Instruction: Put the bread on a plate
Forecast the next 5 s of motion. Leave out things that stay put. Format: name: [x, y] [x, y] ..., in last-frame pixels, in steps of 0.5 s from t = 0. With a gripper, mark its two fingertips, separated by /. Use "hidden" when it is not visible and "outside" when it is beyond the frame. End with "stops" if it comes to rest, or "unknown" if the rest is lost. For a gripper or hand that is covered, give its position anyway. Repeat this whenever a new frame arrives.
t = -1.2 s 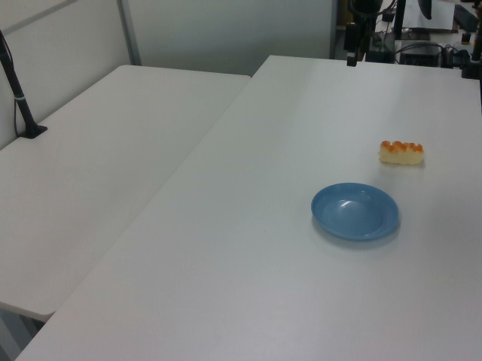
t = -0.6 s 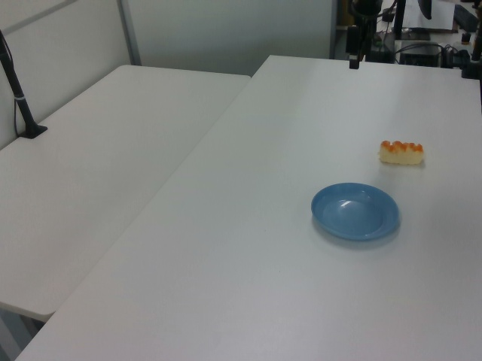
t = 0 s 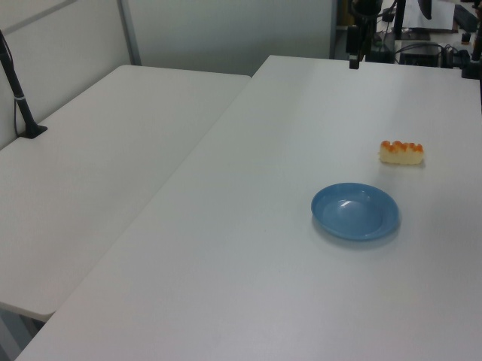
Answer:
yellow bread loaf: [401, 153] [401, 153] [401, 153] [401, 153] [401, 153] [402, 152] [402, 152] [401, 152] [396, 149] [382, 145] [366, 149]
gripper: [366, 56]/[355, 70] [366, 55]/[357, 69] [374, 68]/[366, 82] [389, 94]/[382, 108] [391, 120]/[385, 136] [400, 140]/[396, 157] [406, 142]/[408, 160] [409, 141]/[410, 158] [407, 148]/[405, 158] [391, 136]/[387, 147] [375, 143]/[373, 156]

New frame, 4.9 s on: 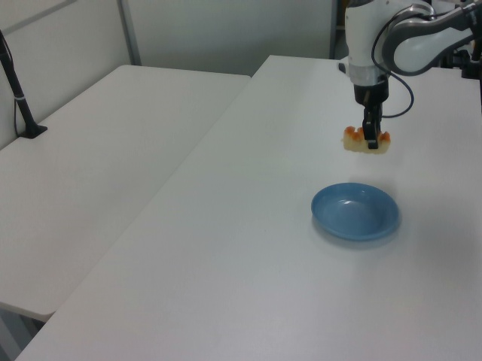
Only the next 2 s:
yellow bread loaf: [367, 141] [363, 179] [367, 205] stops
gripper: [377, 136]/[375, 148] [375, 173]/[372, 189] [370, 180]/[360, 206] [369, 161]/[358, 186] [366, 97]/[356, 116]

